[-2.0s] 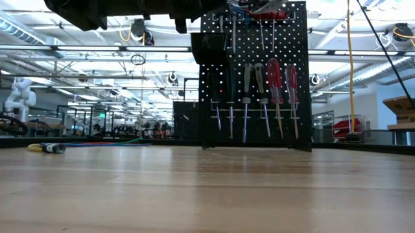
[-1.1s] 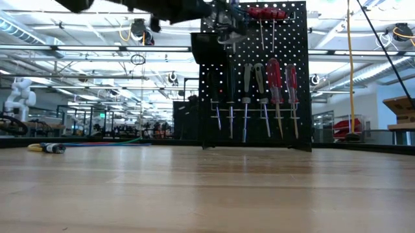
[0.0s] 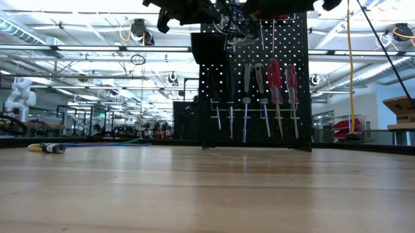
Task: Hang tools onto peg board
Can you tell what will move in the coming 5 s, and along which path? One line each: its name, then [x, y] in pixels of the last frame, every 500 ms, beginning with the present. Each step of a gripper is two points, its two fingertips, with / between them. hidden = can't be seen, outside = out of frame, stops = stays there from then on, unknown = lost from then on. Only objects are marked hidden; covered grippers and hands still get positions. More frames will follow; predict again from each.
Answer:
clear safety glasses: [236, 24] [239, 26] [245, 29] [257, 31] [292, 29] [320, 24] [321, 12] [322, 14] [324, 17] [323, 10] [319, 16]
robot's left gripper: [218, 18]/[219, 18] [219, 16]/[219, 16] [220, 15]/[222, 14] [209, 6]/[217, 1] [195, 4]/[203, 0] [191, 25]/[199, 24] [190, 34]/[198, 33] [192, 32]/[200, 30] stops
robot's right gripper: [247, 9]/[262, 13] [239, 25]/[249, 26] [247, 16]/[249, 16] [290, 14]/[290, 15] outside [341, 15]/[341, 16] outside/[342, 0] [343, 2]/[343, 3] [346, 5]/[346, 5] outside/[347, 1] [343, 8]/[342, 9]

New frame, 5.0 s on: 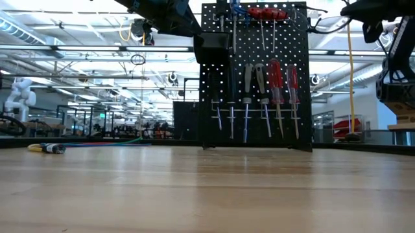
clear safety glasses: [319, 16] [318, 12] [316, 17] [314, 24] [311, 31] [307, 37] stops
robot's right gripper: [343, 8]/[342, 9] [341, 3]/[341, 4] [337, 8]/[337, 9] [334, 21]/[334, 22] [335, 18]/[332, 25] [339, 14]/[334, 26] [351, 6]/[345, 19] [345, 14]/[345, 14] outside outside outside

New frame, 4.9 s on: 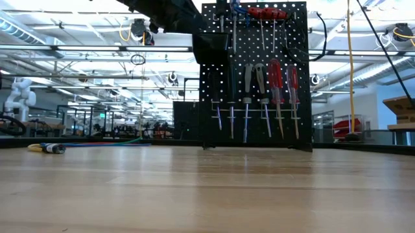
robot's left gripper: [199, 30]/[206, 26] [198, 33]/[204, 30] [199, 31]/[205, 28] [199, 31]/[205, 28] [198, 34]/[204, 31] outside outside [160, 27]/[162, 20] [144, 47]/[145, 39] [135, 55]/[135, 48] [129, 66]/[129, 59]
robot's right gripper: outside [330, 19]/[330, 19] [319, 33]/[319, 33] [311, 37]/[311, 37] [318, 17]/[318, 17] outside outside [255, 36]/[255, 36] [277, 49]/[277, 49] [301, 56]/[301, 56] [312, 68]/[312, 68]

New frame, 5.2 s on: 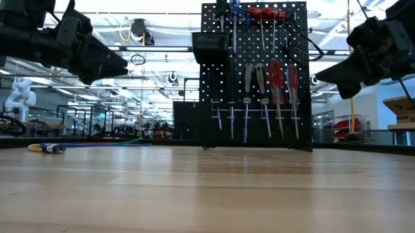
robot's left gripper: [128, 69]/[128, 63] [124, 70]/[122, 63] [118, 63]/[114, 55] [109, 57]/[102, 48] [106, 56]/[96, 47] stops

